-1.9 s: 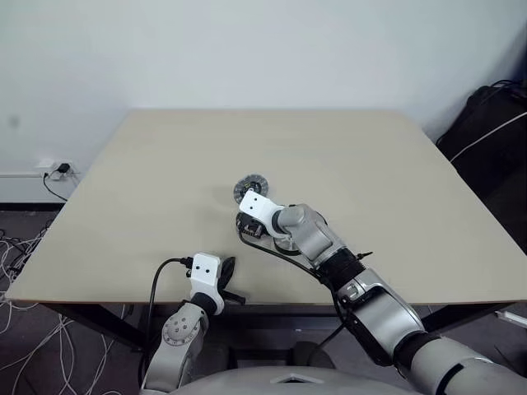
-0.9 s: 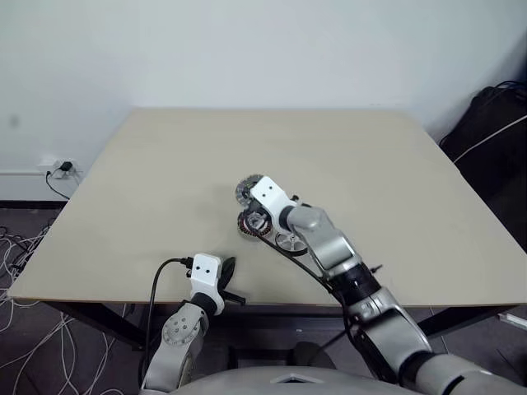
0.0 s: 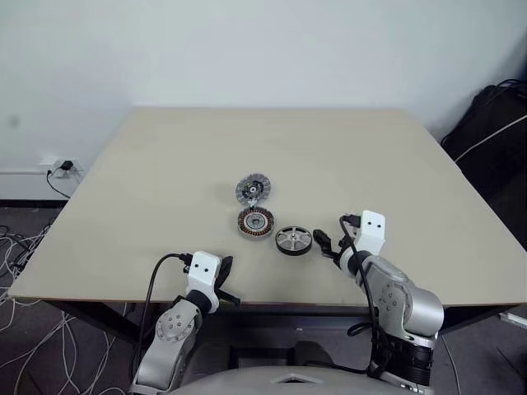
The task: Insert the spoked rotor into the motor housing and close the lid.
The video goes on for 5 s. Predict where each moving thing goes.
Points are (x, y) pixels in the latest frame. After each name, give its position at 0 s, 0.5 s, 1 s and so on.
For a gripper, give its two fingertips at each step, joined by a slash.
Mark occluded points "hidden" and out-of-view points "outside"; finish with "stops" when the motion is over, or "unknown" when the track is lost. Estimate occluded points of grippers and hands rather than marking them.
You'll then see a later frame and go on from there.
spoked rotor: (292, 240) (292, 240) (292, 240) (289, 238) (300, 225) (265, 214) (240, 217) (242, 215) (245, 214) (249, 212) (250, 215)
right gripper: (315, 230)/(323, 236) (306, 239)/(311, 244) (295, 232)/(301, 245) (292, 239)/(296, 244) (301, 227)/(305, 233) (268, 216)/(271, 221) (244, 217)/(246, 223) (246, 216)/(248, 222) (248, 214)/(250, 220) (251, 212)/(253, 218) (253, 214)/(254, 220)

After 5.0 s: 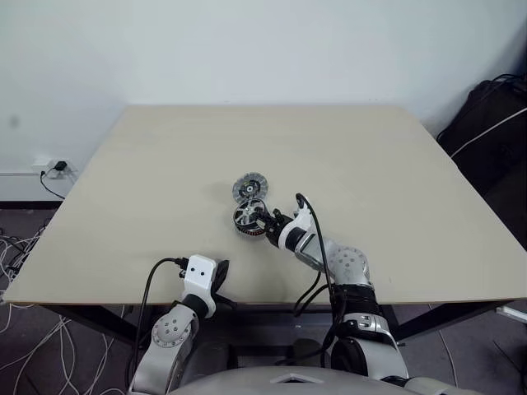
spoked rotor: (250, 215) (252, 218) (254, 220) (254, 220) (254, 220) (254, 220) (255, 219) (256, 219) (264, 219) (279, 227) (292, 240)
round motor housing: (254, 224) (254, 224) (254, 224) (254, 224) (254, 224) (254, 224) (255, 223) (256, 222) (264, 222) (279, 231) (292, 243)
grey motor lid: (250, 188) (249, 188) (249, 188) (249, 188) (249, 188) (249, 188) (250, 188) (251, 188) (272, 188) (294, 199) (317, 215)
left gripper: (228, 260)/(226, 262) (229, 260)/(227, 261) (230, 259)/(228, 261) (229, 258)/(227, 259) (228, 254)/(226, 256) (230, 253)/(228, 255) (230, 251)/(229, 253) (231, 249)/(229, 250) (232, 248)/(231, 250) (234, 249)/(232, 251) (236, 251)/(235, 252)
right gripper: (253, 214)/(254, 220) (254, 211)/(257, 219) (259, 213)/(262, 219) (256, 219)/(259, 216) (246, 215)/(249, 212) (251, 220)/(255, 216) (253, 221)/(256, 216) (255, 223)/(257, 216) (260, 224)/(263, 217) (274, 230)/(278, 224) (287, 239)/(291, 234)

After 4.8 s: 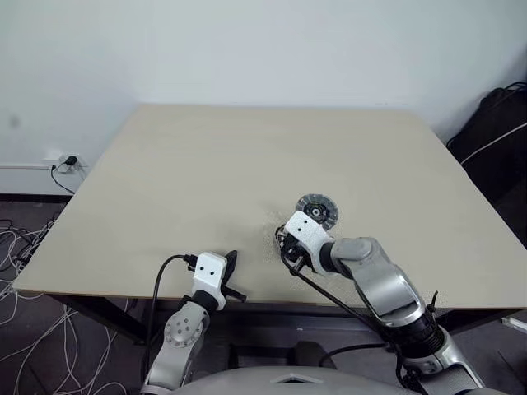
grey motor lid: (316, 212) (317, 218) (318, 223) (320, 226) (322, 229) (323, 232) (325, 234) (325, 235) (325, 235) (320, 235) (306, 238)
right gripper: (286, 237)/(290, 232) (290, 242)/(293, 237) (294, 247)/(297, 241) (295, 250)/(297, 244) (293, 251)/(295, 245) (286, 247)/(289, 242) (276, 241)/(280, 237) (304, 202)/(309, 199) (353, 203)/(358, 201) (344, 232)/(349, 228) (310, 240)/(314, 236)

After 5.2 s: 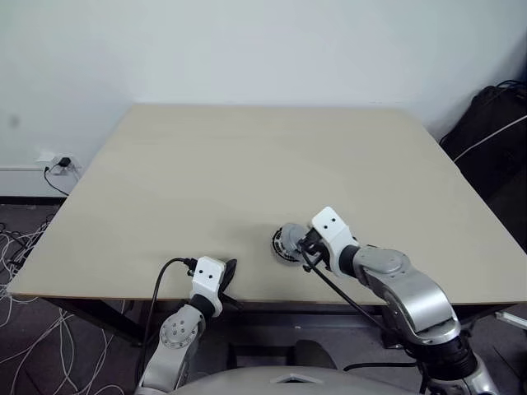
right gripper: (300, 241)/(304, 236) (278, 244)/(283, 239) (282, 240)/(294, 225) (283, 251)/(303, 227) (283, 250)/(304, 231) (283, 242)/(301, 229) (281, 246)/(302, 233) (279, 241)/(300, 229) stops

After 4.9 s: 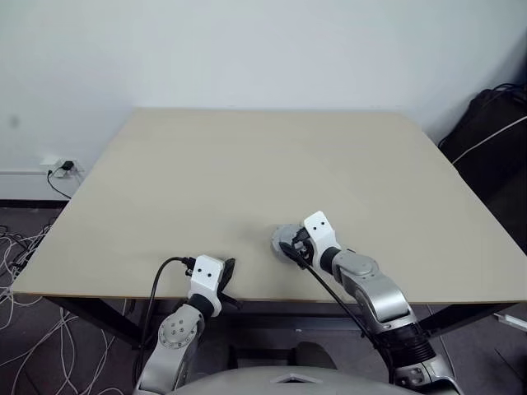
left gripper: (234, 258)/(232, 260) (241, 216)/(240, 217) (275, 217)/(274, 220) (287, 236)/(285, 240) (291, 236)/(289, 242) (295, 238)/(292, 243) (296, 239)/(293, 243) (294, 238)/(292, 242) (290, 236)/(288, 240) (287, 235)/(284, 238) (283, 234)/(281, 238)
right gripper: (279, 242)/(300, 230) (279, 243)/(298, 230) (278, 244)/(297, 231) (278, 245)/(298, 232) (282, 250)/(303, 236) (300, 265)/(326, 250) (302, 241)/(317, 252) (304, 235)/(311, 252) (298, 236)/(303, 255) (291, 237)/(296, 258) (286, 245)/(290, 258)

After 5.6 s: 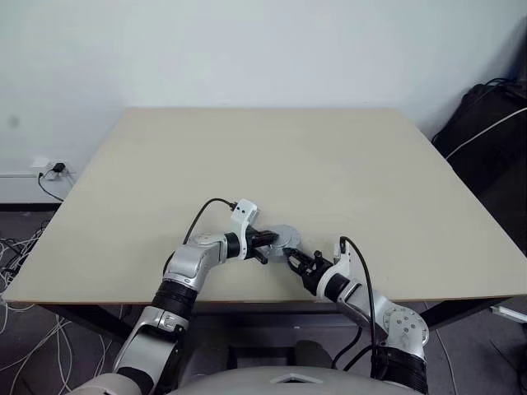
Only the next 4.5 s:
round motor housing: (282, 244) (281, 242) (271, 228) (260, 220) (250, 232) (249, 234) (230, 229) (208, 196) (200, 195) (194, 206)
grey motor lid: (282, 240) (281, 237) (271, 222) (260, 214) (250, 227) (249, 230) (230, 226) (208, 191) (200, 191) (193, 201)
left gripper: (279, 235)/(277, 239) (249, 208)/(248, 212) (240, 226)/(240, 230) (236, 231)/(236, 239) (241, 230)/(240, 246) (245, 228)/(244, 246) (228, 222)/(227, 238) (207, 187)/(207, 202) (202, 192)/(202, 205) (196, 213)/(196, 223)
right gripper: (283, 249)/(287, 258) (284, 245)/(288, 256) (275, 232)/(279, 244) (264, 225)/(269, 237) (256, 238)/(261, 250) (255, 241)/(260, 252) (258, 236)/(264, 243) (271, 234)/(294, 228) (275, 236)/(304, 226) (275, 240)/(303, 232)

